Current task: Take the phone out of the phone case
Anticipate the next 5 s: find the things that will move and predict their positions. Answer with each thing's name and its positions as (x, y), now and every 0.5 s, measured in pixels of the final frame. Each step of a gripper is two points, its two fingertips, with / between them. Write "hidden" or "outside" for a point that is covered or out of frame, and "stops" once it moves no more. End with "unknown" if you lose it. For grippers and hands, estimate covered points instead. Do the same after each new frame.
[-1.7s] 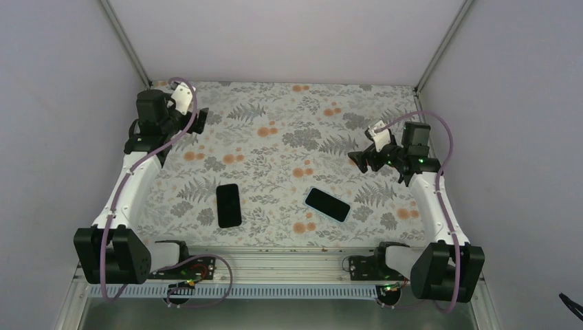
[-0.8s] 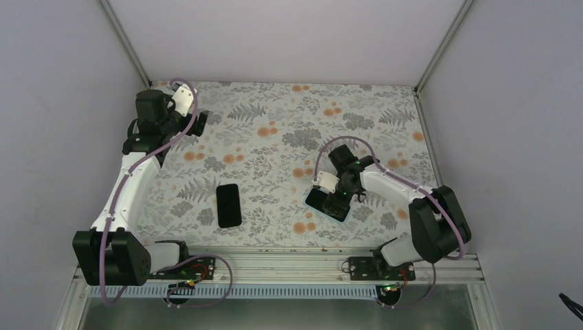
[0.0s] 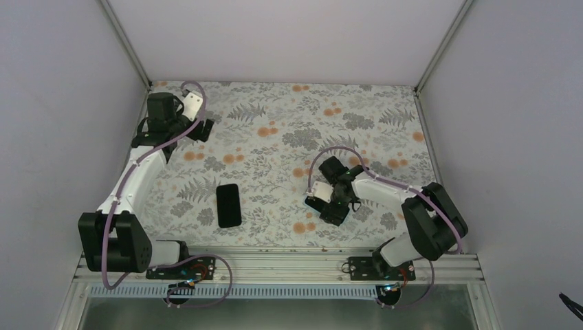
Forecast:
black phone with magenta edge: (327, 205) (319, 187) (310, 164) (297, 142) (290, 136) (286, 138) (283, 139) (285, 139) (289, 139) (293, 139) (294, 156)
light blue phone case: (327, 205) (319, 187) (310, 164) (297, 142) (290, 136) (286, 138) (283, 139) (285, 139) (289, 139) (293, 139) (294, 155)
robot's left gripper: (187, 107)/(213, 121) (228, 112)/(246, 133) (266, 140)/(270, 152) (273, 134)/(277, 141) (275, 129)/(280, 132) (280, 133)/(281, 133) (273, 138)/(273, 140) (274, 137)/(274, 140) (279, 141)/(279, 143) (281, 136)/(281, 139) (284, 141)/(284, 144)
robot's right gripper: (327, 222)/(337, 198) (327, 218)/(335, 199) (312, 179)/(322, 160) (296, 155)/(307, 135) (290, 152)/(300, 132) (289, 147)/(300, 126) (315, 154)/(330, 127) (314, 158)/(324, 135) (311, 147)/(322, 126) (316, 141)/(326, 120) (318, 145)/(326, 124)

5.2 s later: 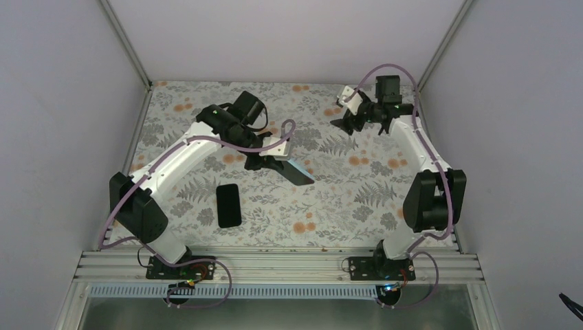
robot's right gripper: (331, 123)/(342, 101) (326, 155)/(332, 130) (314, 171)/(318, 147) (317, 177)/(321, 154) (316, 174)/(320, 151) (314, 165)/(320, 143) (316, 156)/(324, 133) (316, 176)/(320, 154) (315, 180)/(319, 159) (314, 175)/(318, 155) (313, 164)/(319, 144)

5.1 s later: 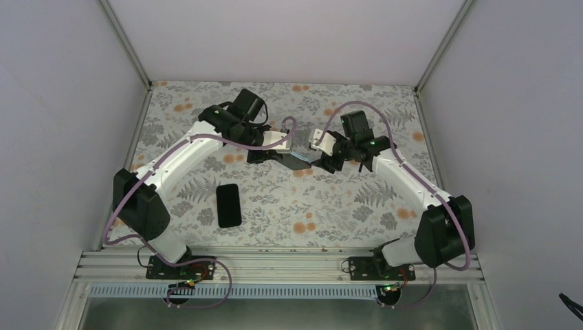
black phone with magenta edge: (291, 159) (291, 162) (288, 160) (297, 130) (313, 85) (319, 63) (318, 60) (317, 57) (314, 60) stops
light blue phone case: (291, 158) (291, 161) (289, 159) (298, 129) (314, 85) (321, 63) (320, 60) (319, 57) (315, 60) stops
robot's left gripper: (282, 157)/(282, 160) (283, 158)/(283, 161) (280, 156)/(280, 159) (288, 107)/(292, 141) (303, 78)/(318, 111) (304, 65)/(325, 91) (306, 71)/(327, 96) (300, 66)/(322, 89) (302, 67)/(324, 90) (299, 65)/(323, 88) (290, 73)/(312, 93)
robot's right gripper: (312, 163)/(318, 143) (300, 165)/(303, 147) (291, 163)/(291, 157) (297, 155)/(296, 154) (320, 90)/(322, 89) (323, 75)/(324, 75) (322, 73)/(323, 73) (320, 71)/(322, 71) (317, 74)/(319, 74) stops

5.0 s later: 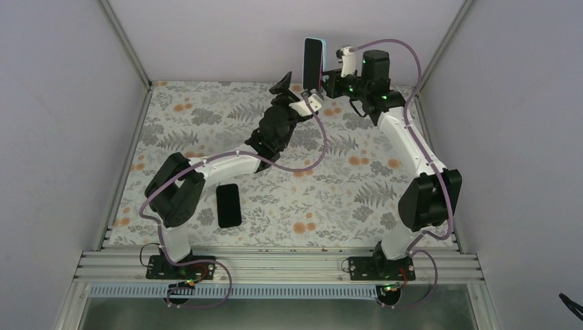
black phone with magenta edge: (312, 64) (310, 66) (310, 68) (309, 68) (308, 67) (308, 67) (308, 67) (309, 63) (301, 62) (291, 64) (288, 62)
light blue phone case: (314, 64) (312, 66) (311, 68) (311, 68) (310, 67) (310, 67) (310, 67) (311, 63) (303, 62) (294, 64) (291, 62)
robot's left gripper: (290, 73)/(312, 93) (287, 69)/(311, 89) (302, 83)/(322, 108) (298, 74)/(320, 97) (296, 74)/(318, 97) (295, 73)/(317, 97) (295, 73)/(316, 97) (292, 69)/(315, 93) (286, 63)/(309, 79) (285, 77)/(300, 85) (290, 78)/(298, 82)
robot's right gripper: (316, 76)/(318, 76) (314, 78)/(315, 78) (315, 79)/(316, 79) (312, 80)/(314, 79) (312, 79)/(314, 79) (312, 79)/(314, 79) (312, 79)/(314, 79) (312, 77)/(314, 76) (308, 71)/(310, 71) (292, 78)/(293, 77) (291, 76)/(292, 75)

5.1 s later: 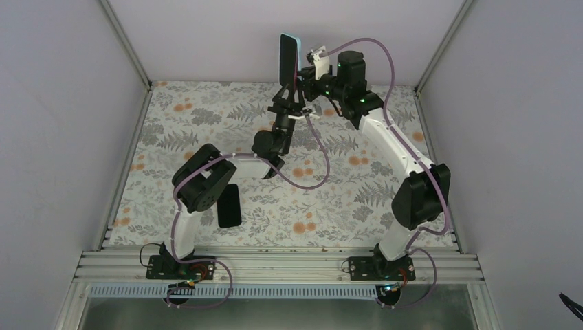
black phone with magenta edge: (288, 62) (295, 54) (300, 55) (258, 63) (207, 137) (206, 149) (211, 156) (215, 160) stops
light blue phone case: (291, 62) (300, 55) (303, 56) (341, 78) (329, 156) (330, 165) (332, 168) stops
plain black phone: (229, 205) (229, 205) (229, 205) (229, 205) (229, 205) (229, 205) (229, 205) (229, 205) (229, 205) (232, 202) (249, 186)
robot's left gripper: (291, 78)/(297, 82) (292, 73)/(297, 75) (293, 74)/(296, 75) (253, 81)/(255, 82) (205, 146)/(206, 147) (198, 159)/(201, 176) (220, 129)/(225, 158) (200, 123)/(208, 149) (179, 123)/(189, 139) (174, 127)/(186, 141) (173, 128)/(186, 143)
robot's right gripper: (291, 76)/(292, 75) (295, 69)/(296, 68) (301, 71)/(302, 70) (346, 88)/(348, 88) (336, 164)/(337, 163) (335, 173)/(345, 168) (338, 155)/(357, 142) (298, 173)/(308, 150) (213, 206)/(213, 205) (219, 224)/(218, 223) (248, 207)/(248, 194)

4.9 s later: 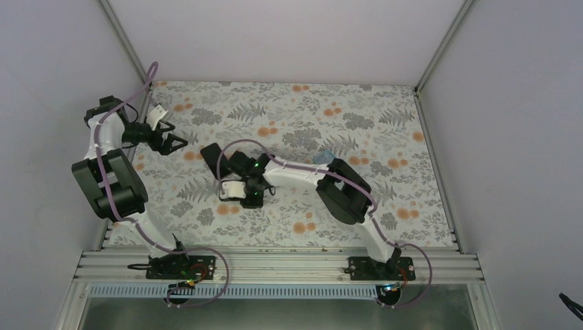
plain black phone: (251, 187) (239, 180) (239, 180) (239, 180) (239, 180) (242, 186) (242, 186) (241, 186) (244, 180) (246, 175) (245, 165)
robot's left gripper: (174, 128)/(186, 143) (172, 127)/(186, 144) (169, 129)/(184, 147) (161, 132)/(179, 148) (162, 133)/(179, 149) (162, 134)/(179, 150) (161, 132)/(179, 149) (163, 136)/(180, 152) (163, 138)/(181, 154) (164, 136)/(185, 153) (206, 141)/(217, 152)
robot's right gripper: (246, 207)/(245, 202) (251, 206)/(242, 180) (255, 177)/(238, 156) (233, 157)/(233, 156) (239, 157)/(238, 156) (251, 169)/(250, 163) (255, 184)/(250, 160) (255, 191)/(249, 168) (255, 192)/(248, 171) (260, 194)/(255, 176) (259, 175)/(257, 154)

